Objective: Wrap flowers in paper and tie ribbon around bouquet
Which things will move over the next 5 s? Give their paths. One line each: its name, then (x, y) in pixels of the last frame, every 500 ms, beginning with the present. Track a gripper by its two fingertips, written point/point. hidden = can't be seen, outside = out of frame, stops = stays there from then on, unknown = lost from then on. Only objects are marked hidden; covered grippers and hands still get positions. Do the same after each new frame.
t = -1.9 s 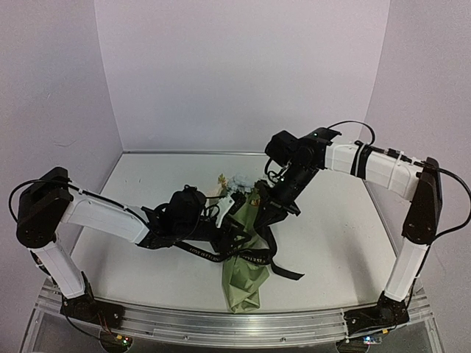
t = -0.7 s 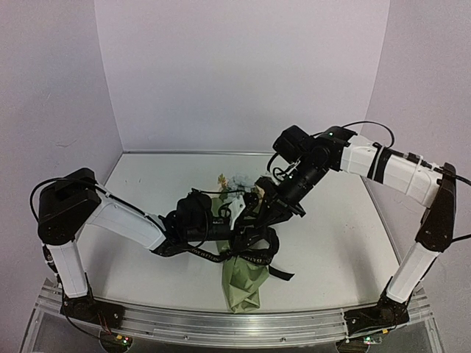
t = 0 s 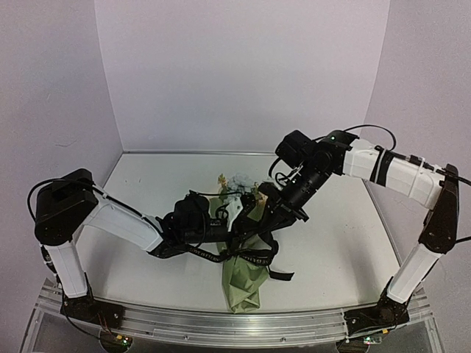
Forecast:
black ribbon with gold lettering: (238, 255) (241, 260) (242, 264) (244, 265) (244, 265) (244, 266) (245, 264) stops
robot's left gripper: (264, 226)/(264, 226) (240, 242)/(240, 242) (233, 254)/(233, 254) (232, 254)/(232, 254) (230, 254)/(230, 254) (230, 253)/(230, 253) (231, 252)/(231, 252) (238, 250)/(238, 250) (238, 243)/(247, 259) (231, 234)/(243, 255) (230, 230)/(242, 251)
robot's right gripper: (259, 233)/(259, 233) (258, 263)/(258, 263) (268, 279)/(282, 278) (268, 261)/(284, 262) (265, 257)/(276, 260) (267, 261)/(273, 263) (270, 255)/(270, 255) (267, 238)/(267, 238) (256, 228)/(256, 228) (249, 224)/(249, 224) (250, 227)/(250, 227)

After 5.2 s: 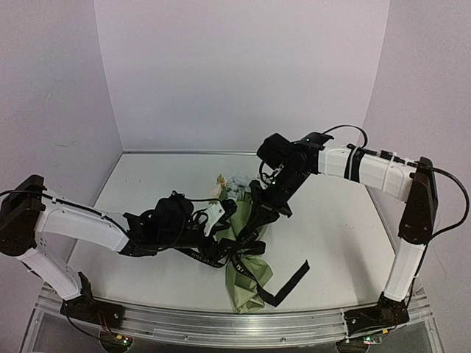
green-wrapped flower bouquet: (244, 238) (244, 238) (244, 238) (244, 238) (244, 238) (245, 245) (246, 248) stops
black ribbon with gold lettering: (245, 263) (244, 263) (244, 263) (244, 263) (244, 263) (241, 268) stops
robot's left gripper: (230, 227)/(241, 246) (245, 230)/(250, 244) (247, 236)/(248, 236) (243, 233)/(243, 233) (244, 239)/(244, 239) (242, 247)/(242, 247) stops
robot's right gripper: (249, 227)/(249, 227) (244, 228)/(244, 228) (245, 233)/(257, 236) (261, 265)/(273, 259) (259, 279)/(269, 269) (260, 280)/(270, 265) (257, 286)/(265, 268) (255, 296)/(262, 279) (251, 294)/(256, 284) (254, 288)/(254, 287) (263, 280)/(263, 280)

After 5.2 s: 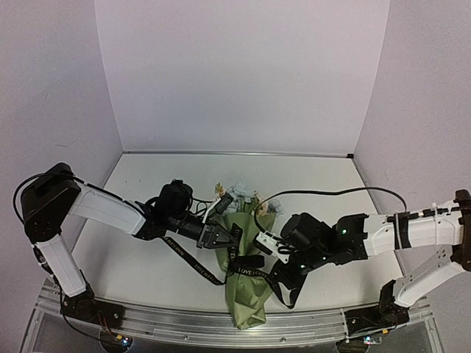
robot's left gripper: (238, 243)/(238, 243) (237, 247)/(237, 247) (241, 245)/(241, 245) (245, 264)/(245, 265) (251, 290)/(252, 294) (249, 269)/(253, 291) (233, 243)/(240, 254) (237, 253)/(242, 260) (237, 260)/(238, 262) (244, 251)/(244, 251) (244, 257)/(244, 257)
robot's right gripper: (270, 277)/(270, 277) (262, 266)/(262, 266) (252, 269)/(252, 269) (250, 265)/(250, 265) (249, 265)/(249, 265) (248, 266)/(248, 266) (247, 266)/(247, 266) (246, 266)/(246, 266) (247, 268)/(247, 268) (245, 265)/(245, 265) (246, 261)/(247, 261)

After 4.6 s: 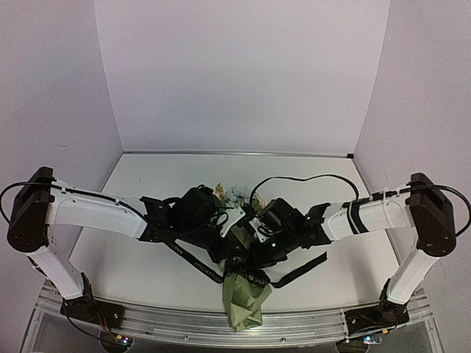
robot's left gripper: (245, 251)/(245, 252) (244, 260)/(244, 260) (243, 267)/(243, 267) (243, 267)/(244, 267) (243, 267)/(244, 267) (243, 267)/(244, 267) (244, 267)/(244, 267) (244, 266)/(244, 266) (244, 264)/(246, 266) (244, 249)/(249, 255) (243, 248)/(249, 256)
robot's right gripper: (247, 265)/(247, 265) (248, 260)/(248, 260) (246, 256)/(246, 256) (247, 256)/(252, 255) (252, 257)/(260, 255) (252, 258)/(265, 255) (246, 255)/(261, 251) (252, 256)/(255, 255) (258, 260)/(258, 260) stops

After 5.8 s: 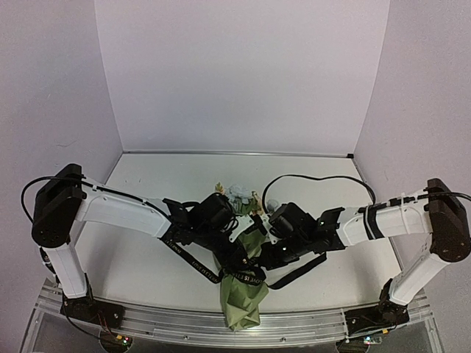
black ribbon with gold lettering: (243, 267) (242, 266) (241, 263) (240, 262) (240, 263) (240, 264) (240, 264) (240, 265) (236, 263) (233, 261) (230, 259)
robot's left gripper: (245, 256)/(245, 257) (244, 252)/(245, 252) (237, 247)/(237, 247) (223, 244)/(223, 244) (221, 243)/(221, 243) (221, 242)/(221, 242) (221, 242)/(221, 243) (221, 243)/(221, 243) (206, 246)/(206, 246) (195, 243)/(195, 243) (192, 244)/(192, 244)
robot's right gripper: (259, 263)/(259, 263) (258, 262)/(258, 262) (259, 262)/(259, 262) (261, 258)/(261, 258) (253, 256)/(258, 254) (256, 266)/(267, 259) (260, 276)/(268, 269) (261, 269)/(262, 267) (275, 263)/(275, 263) (288, 261)/(288, 261) (287, 268)/(287, 268)

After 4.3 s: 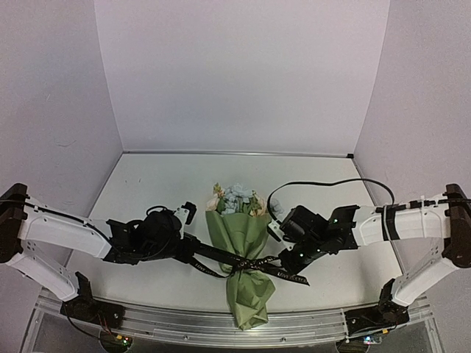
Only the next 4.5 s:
black ribbon with gold lettering: (234, 261) (232, 260) (223, 259) (219, 258) stops
robot's left gripper: (198, 243)/(198, 243) (194, 244)/(194, 244) (190, 242)/(190, 242) (188, 237)/(188, 237) (190, 238)/(190, 238) (191, 239)/(191, 239) (191, 240)/(191, 240) (192, 240)/(192, 240) (192, 236)/(207, 238) (211, 226)/(229, 229)
robot's right gripper: (283, 264)/(283, 264) (293, 265)/(293, 265) (271, 271)/(271, 271) (251, 266)/(257, 264) (260, 273)/(273, 257) (254, 278)/(260, 257) (252, 269)/(257, 253) (255, 259)/(255, 259) (266, 259)/(266, 259) (264, 257)/(264, 257)

